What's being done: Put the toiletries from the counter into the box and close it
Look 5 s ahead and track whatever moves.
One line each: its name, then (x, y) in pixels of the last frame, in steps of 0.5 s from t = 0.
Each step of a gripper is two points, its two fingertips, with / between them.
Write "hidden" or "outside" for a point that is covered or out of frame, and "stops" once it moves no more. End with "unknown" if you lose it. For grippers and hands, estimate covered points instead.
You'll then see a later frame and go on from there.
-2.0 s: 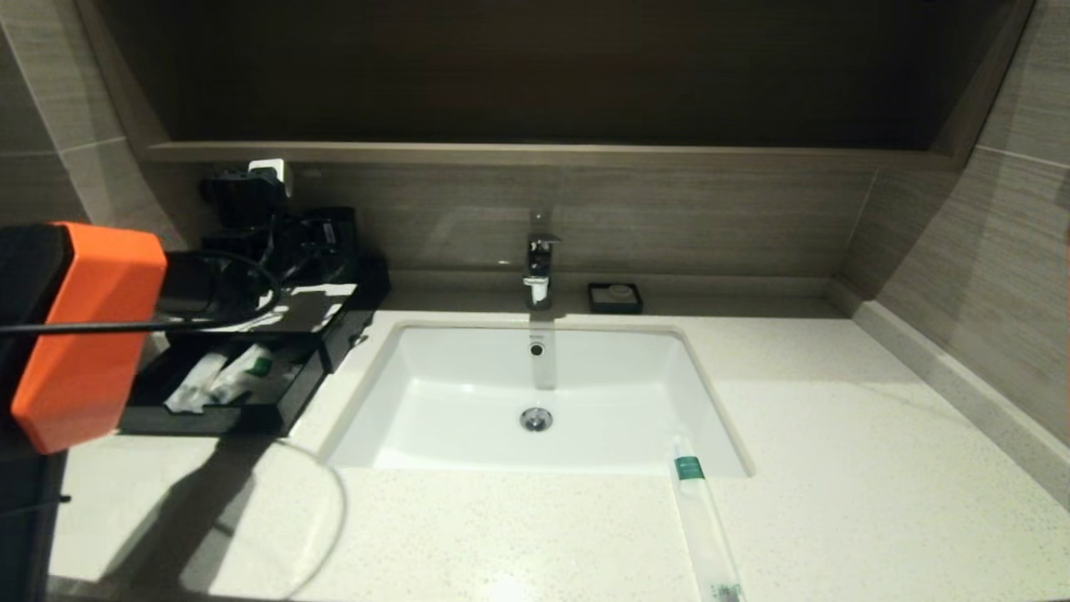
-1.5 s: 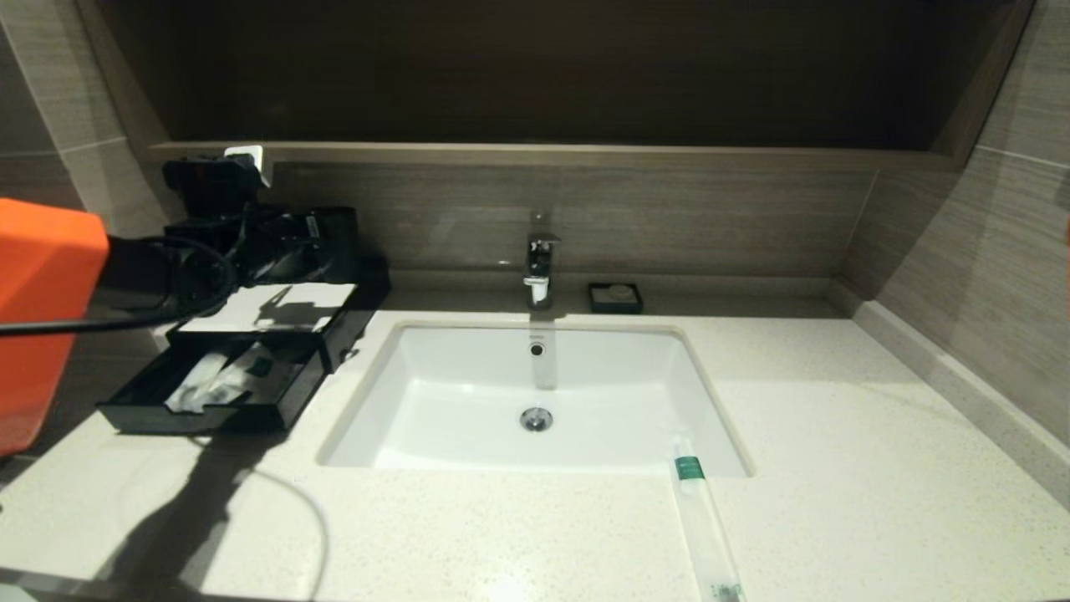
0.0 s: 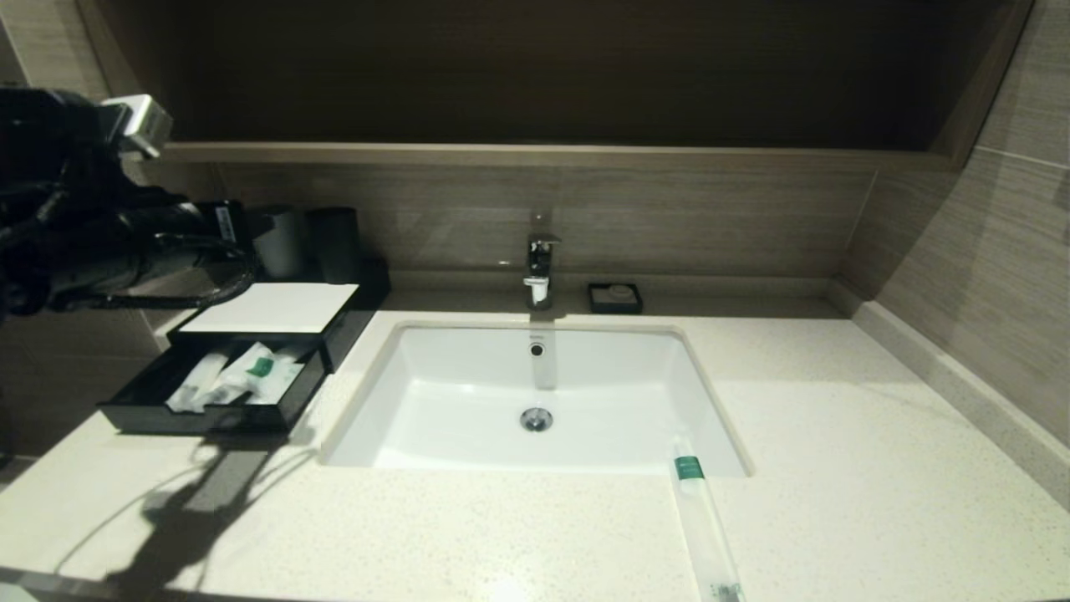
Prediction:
robot's left gripper: (244, 192)/(285, 190) (212, 191)/(215, 191) (157, 228)/(160, 228) (43, 319)/(47, 319) outside outside outside outside outside outside outside

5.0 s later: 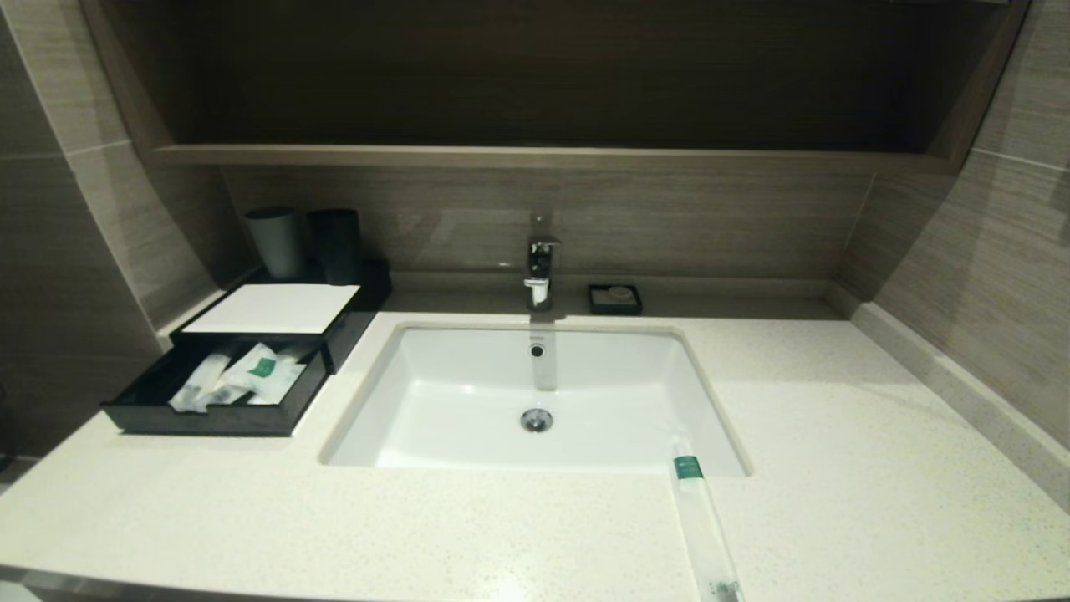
robot's right gripper: outside outside outside outside outside outside (982, 412)/(985, 412) (928, 428)/(930, 429) (870, 441)/(873, 441) (815, 444)/(818, 443) (783, 446)/(786, 446)

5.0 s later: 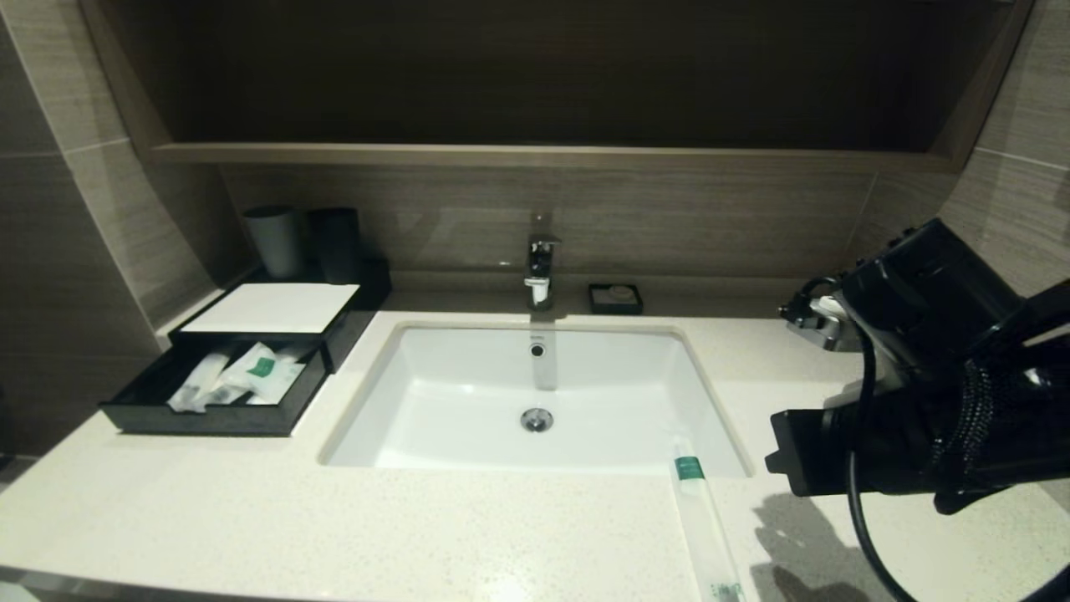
robot's right gripper: (783, 446)/(786, 446) (765, 459)/(768, 458) (759, 477)/(763, 477) (749, 494)/(752, 494) (746, 500)/(750, 500) (744, 508)/(756, 506) (702, 514)/(774, 503) (683, 521)/(776, 505) (682, 526)/(783, 507) (680, 526)/(785, 508) (685, 530)/(792, 513)

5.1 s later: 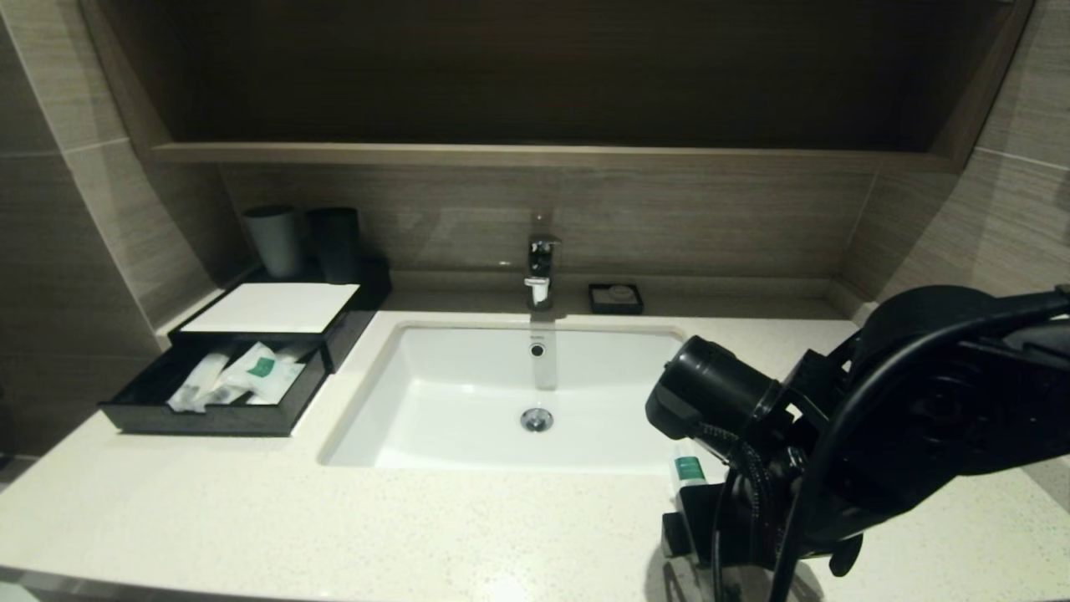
robot's right gripper: (684, 531)/(791, 514) (682, 532)/(790, 515) (681, 532)/(789, 516) (680, 534)/(787, 518) (679, 535)/(786, 519) (677, 538)/(784, 522) (675, 539)/(782, 524) (675, 540)/(782, 524) (681, 541)/(774, 528) (724, 537)/(733, 536) (731, 540)/(734, 539)

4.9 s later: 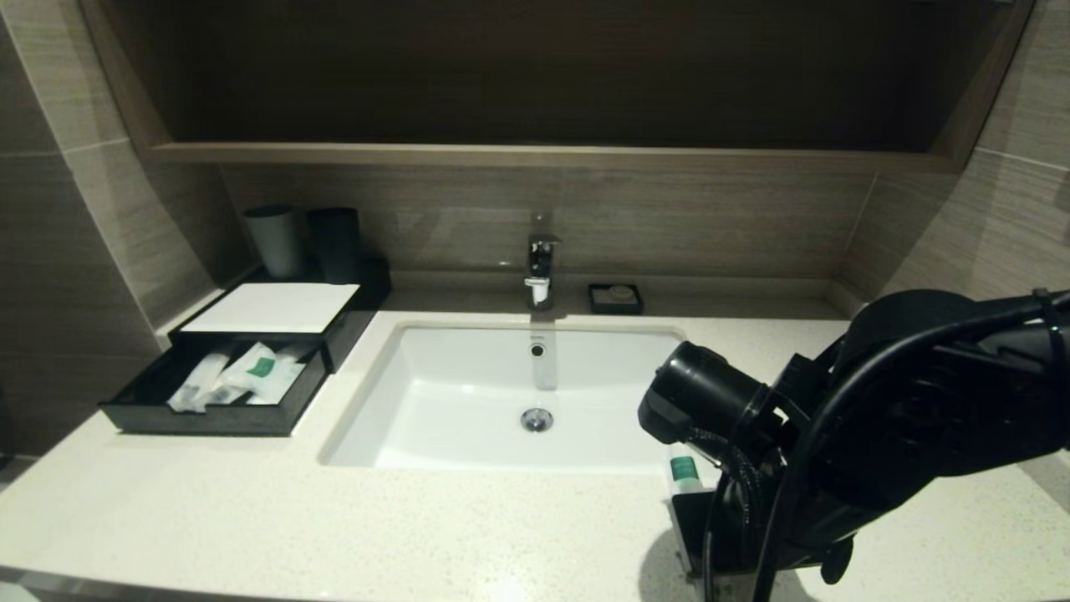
toothbrush packet with green label: (697, 523) (697, 522) (680, 506) (662, 489) (619, 510) (579, 528) (550, 541) hidden hidden hidden hidden
robot's right gripper: (729, 539)/(732, 539) (728, 527)/(732, 526) (711, 485)/(714, 485) (684, 474)/(687, 473) (634, 479)/(637, 478) (600, 500)/(603, 499) (573, 511)/(576, 510) (565, 538)/(568, 536) (568, 549)/(572, 547) (567, 558)/(571, 555) (550, 575)/(592, 543)

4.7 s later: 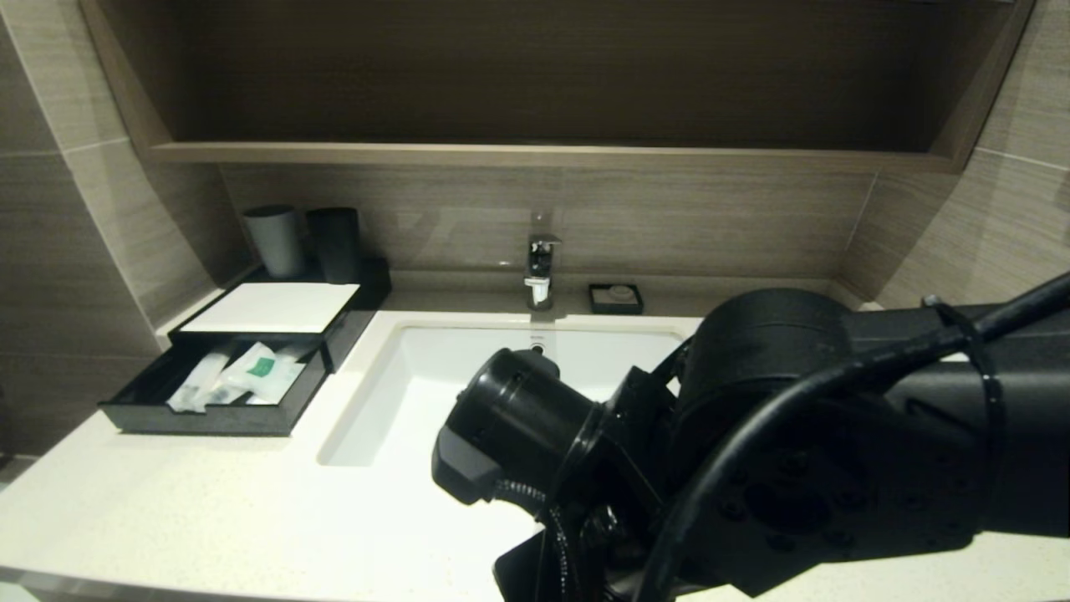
robot's right gripper: (570, 560)/(574, 557) (538, 583)/(602, 536) (522, 585)/(613, 521) (524, 565)/(626, 500) (532, 502)/(636, 454) (561, 428)/(660, 403) (631, 374)/(696, 369) (750, 352)/(753, 352) (855, 363)/(859, 363) (1014, 406)/(1019, 406) outside

